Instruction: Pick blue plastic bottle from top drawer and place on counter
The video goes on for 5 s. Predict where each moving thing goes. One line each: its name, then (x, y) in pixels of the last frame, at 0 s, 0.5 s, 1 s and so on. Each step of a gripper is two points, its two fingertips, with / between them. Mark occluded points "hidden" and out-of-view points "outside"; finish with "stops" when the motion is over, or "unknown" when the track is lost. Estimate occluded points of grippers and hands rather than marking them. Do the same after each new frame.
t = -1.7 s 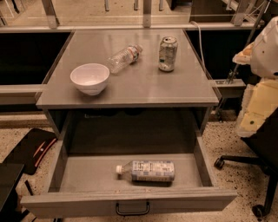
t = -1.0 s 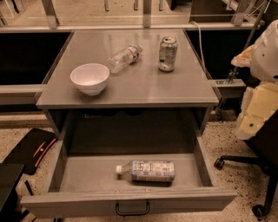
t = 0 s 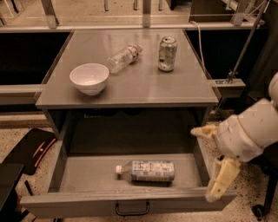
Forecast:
robot gripper with yellow fingers: (191, 132)/(210, 199) (185, 130)/(202, 197) (179, 128)/(195, 194) (165, 117)/(173, 182) (165, 112)/(171, 176) (162, 113)/(164, 176) (158, 114)/(158, 176) (155, 118)/(152, 179) (151, 125)/(149, 186) (148, 128)/(147, 189) (147, 126)/(146, 185)

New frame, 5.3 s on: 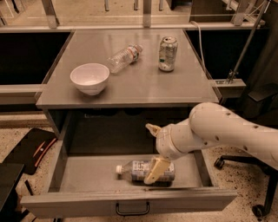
blue-labelled plastic bottle: (148, 171) (148, 171) (148, 171) (148, 171) (148, 171) (146, 164) (146, 165) (148, 161) (152, 152) (175, 139) (204, 114)
robot gripper with yellow fingers: (146, 125)/(146, 182) (147, 116)/(145, 168) (148, 120)/(145, 173) (149, 126)/(145, 180) (148, 133)/(142, 183) (147, 138)/(142, 186) (146, 142)/(140, 183) (144, 145)/(141, 173) (150, 138)/(147, 163) (173, 124)/(168, 151) (203, 98)/(193, 130)

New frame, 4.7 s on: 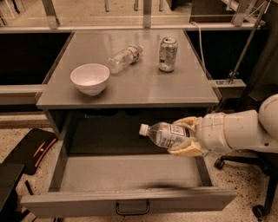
blue-labelled plastic bottle: (175, 139) (218, 102) (253, 54) (274, 18) (274, 18) (274, 18) (268, 20) (261, 20) (238, 25) (207, 33) (186, 37)
robot gripper with yellow fingers: (173, 124)/(168, 151) (218, 85)/(206, 119) (255, 36)/(247, 75) (276, 0)/(276, 40) (276, 0)/(275, 40) (276, 0)/(275, 40) (274, 0)/(261, 40) (269, 0)/(246, 39) (244, 3)/(222, 44) (209, 8)/(189, 53) (190, 12)/(170, 56)

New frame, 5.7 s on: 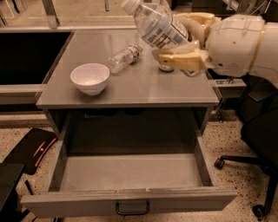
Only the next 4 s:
blue-labelled plastic bottle: (168, 38) (152, 39) (147, 39) (149, 54) (153, 68) (152, 69) (152, 69) (151, 71) (148, 76)
robot gripper with yellow fingers: (173, 17)/(154, 55) (156, 24)/(140, 53) (151, 26)/(136, 52) (150, 41)/(139, 65) (153, 56)/(143, 76) (153, 58)/(142, 77) (152, 58)/(142, 77) (154, 57)/(142, 79) (158, 55)/(143, 86)

